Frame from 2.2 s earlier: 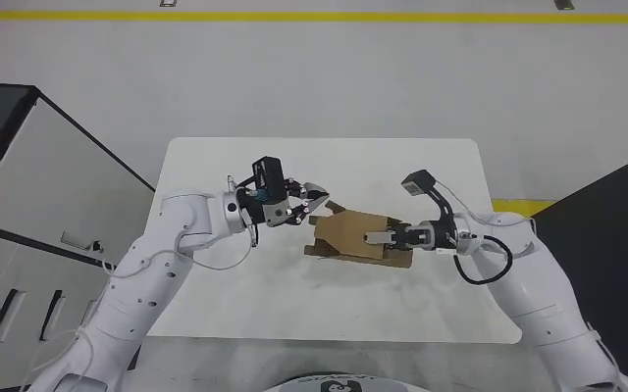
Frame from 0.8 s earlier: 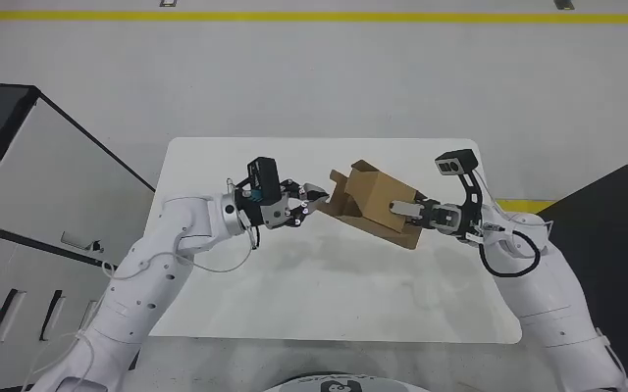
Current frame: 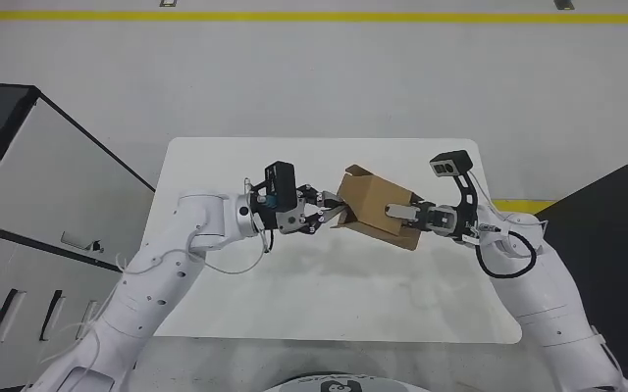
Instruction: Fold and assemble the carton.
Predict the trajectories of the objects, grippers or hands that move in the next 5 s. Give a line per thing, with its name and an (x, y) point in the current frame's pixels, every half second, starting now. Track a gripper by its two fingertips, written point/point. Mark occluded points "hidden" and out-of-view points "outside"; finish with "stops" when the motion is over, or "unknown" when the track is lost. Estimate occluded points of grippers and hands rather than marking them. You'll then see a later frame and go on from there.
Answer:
robot's left gripper: (348, 204)/(348, 205) (356, 209)/(356, 210) (348, 198)/(348, 199) (341, 199)/(341, 200) (356, 209)/(356, 210) (361, 210)/(361, 211) (345, 195)/(345, 195) (354, 205)/(354, 205) (363, 210)/(363, 210) (364, 212)/(364, 212) (355, 198)/(355, 199)

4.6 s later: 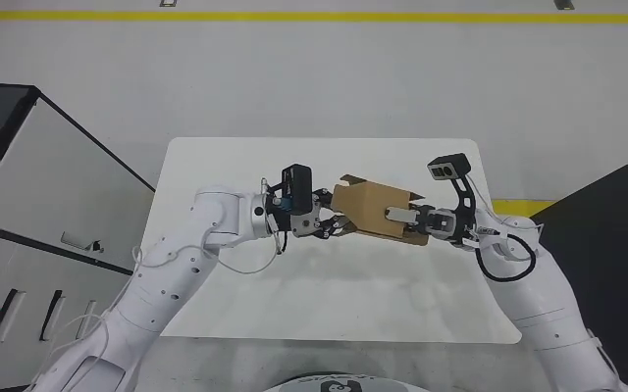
brown cardboard carton: (380, 210) (387, 203) (393, 194) (394, 191) (393, 195) (392, 199) (390, 202) (388, 204) (385, 206) (384, 206) (388, 202)
robot's left gripper: (364, 211)/(364, 212) (353, 196)/(353, 196) (346, 194)/(346, 195) (352, 198)/(353, 199) (355, 199)/(355, 199) (354, 200)/(354, 201) (345, 198)/(345, 198) (356, 206)/(356, 207) (364, 212)/(364, 213) (367, 214)/(367, 215) (358, 201)/(358, 201)
robot's right gripper: (382, 214)/(381, 214) (392, 207)/(391, 207) (399, 197)/(399, 197) (402, 187)/(402, 187) (396, 200)/(396, 200) (394, 204)/(394, 203) (395, 206)/(394, 206) (392, 210)/(392, 210) (389, 209)/(389, 209) (387, 211)/(386, 211) (396, 206)/(395, 206)

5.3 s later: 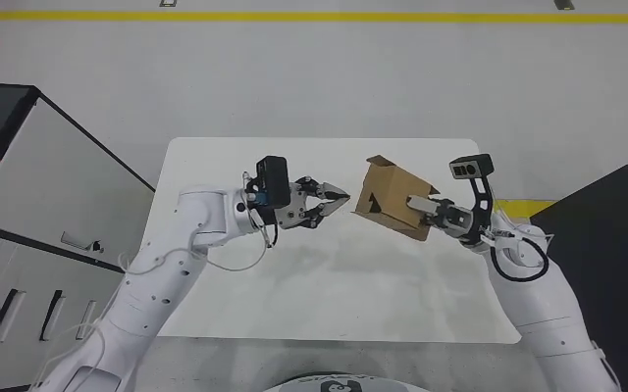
brown cardboard carton: (394, 198) (392, 201) (389, 204) (386, 208) (382, 208) (382, 208) (382, 208) (381, 211) (379, 214) stops
robot's left gripper: (351, 196)/(351, 196) (356, 206)/(357, 206) (359, 207)/(359, 208) (360, 212)/(360, 213) (362, 213)/(362, 214) (361, 213)/(361, 214) (362, 211)/(362, 211) (355, 206)/(355, 207) (354, 208)/(354, 209) (361, 217)/(361, 217) (362, 218)/(362, 218)
robot's right gripper: (402, 201)/(402, 201) (396, 198)/(396, 197) (394, 210)/(394, 210) (390, 214)/(390, 214) (385, 213)/(384, 213) (387, 210)/(387, 210) (387, 207)/(386, 207) (385, 206)/(384, 206) (386, 208)/(386, 208) stops

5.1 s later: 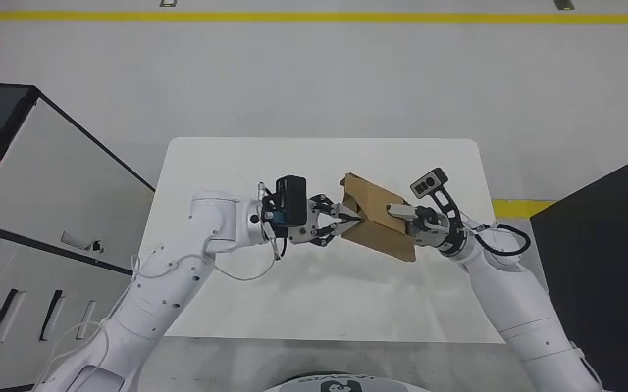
robot's left gripper: (363, 218)/(363, 219) (363, 218)/(363, 219) (344, 192)/(344, 192) (341, 171)/(341, 172) (358, 188)/(358, 189) (362, 187)/(362, 187) (366, 193)/(367, 194) stops
robot's right gripper: (383, 212)/(382, 212) (382, 212)/(382, 213) (391, 209)/(390, 209) (390, 219)/(389, 219) (389, 220)/(388, 221) (397, 214)/(396, 214) stops

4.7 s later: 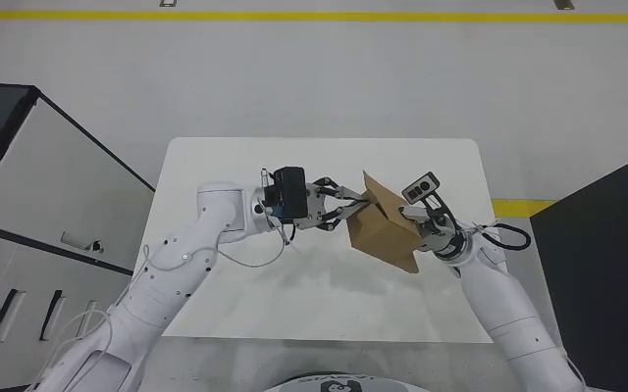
robot's left gripper: (370, 199)/(371, 200) (370, 199)/(370, 200) (365, 190)/(365, 190) (360, 187)/(360, 187) (358, 197)/(358, 197) (361, 203)/(361, 204) (372, 214)/(372, 215) (377, 221)/(377, 222) (378, 221)/(378, 222) stops

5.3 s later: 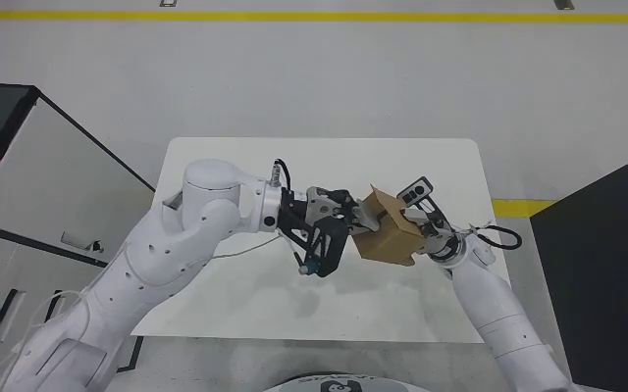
robot's left gripper: (381, 222)/(381, 222) (383, 224)/(382, 225) (381, 223)/(381, 224) (380, 219)/(380, 219) (382, 219)/(382, 220) (383, 222)/(383, 223) (377, 214)/(377, 214) (368, 194)/(368, 195) (383, 203)/(383, 203) (387, 207)/(387, 207) (390, 221)/(389, 222)

